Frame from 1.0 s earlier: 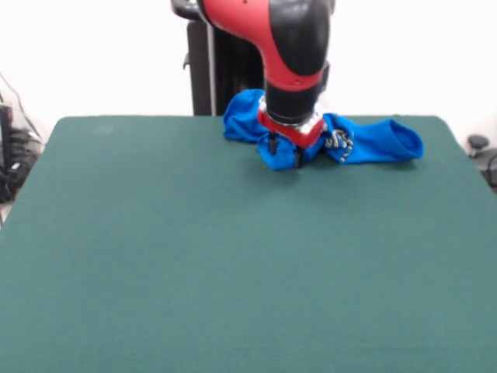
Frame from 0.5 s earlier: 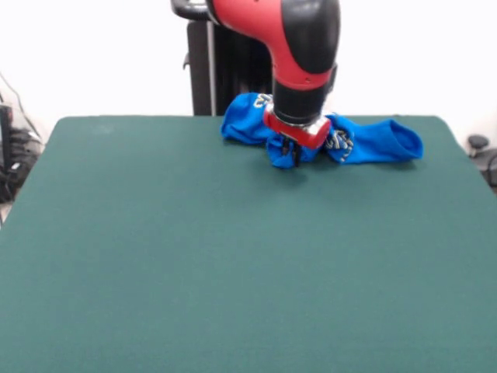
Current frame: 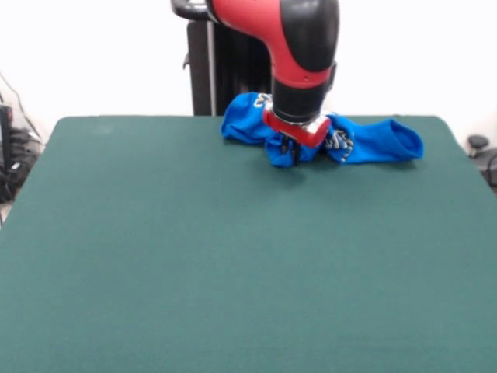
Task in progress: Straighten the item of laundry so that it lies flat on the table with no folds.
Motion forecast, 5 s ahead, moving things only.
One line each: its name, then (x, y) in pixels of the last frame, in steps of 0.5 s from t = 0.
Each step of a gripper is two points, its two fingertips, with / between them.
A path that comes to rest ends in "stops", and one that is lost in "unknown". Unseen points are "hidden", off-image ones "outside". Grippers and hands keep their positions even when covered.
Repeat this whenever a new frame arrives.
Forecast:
blue printed T-shirt: (315, 134) (309, 137) (295, 145) (276, 158) (266, 159) (263, 143) (266, 129) (281, 111) (280, 105) (238, 130) (207, 166)
gripper: (290, 163)/(290, 163) (261, 157)/(261, 157) (230, 156)/(230, 156) (205, 171)/(205, 171) (232, 139)/(232, 139) (242, 96)/(242, 96) (246, 78)/(246, 78) (279, 33)/(279, 33) (277, 6)/(277, 6) (218, 36)/(218, 36) (127, 128)/(127, 128)

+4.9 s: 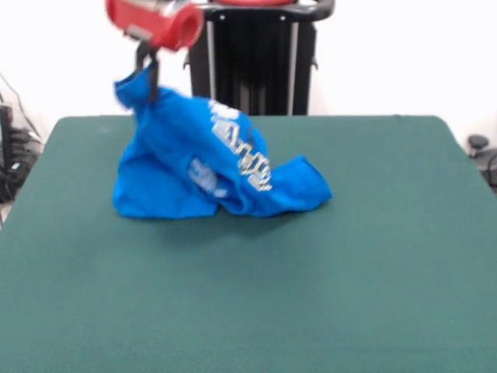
blue printed T-shirt: (208, 162) (205, 181) (209, 175) (207, 167) (208, 164) (220, 158) (249, 150) (277, 146) (280, 150) stops
gripper: (143, 106)/(143, 106) (119, 164)/(119, 164) (145, 144)/(145, 144) (157, 111)/(157, 111) (165, 109)/(165, 109) (215, 99)/(215, 99) (280, 82)/(280, 82) (321, 78)/(321, 78) (321, 73)/(297, 72) (293, 98)/(269, 94) (256, 139)/(233, 131)

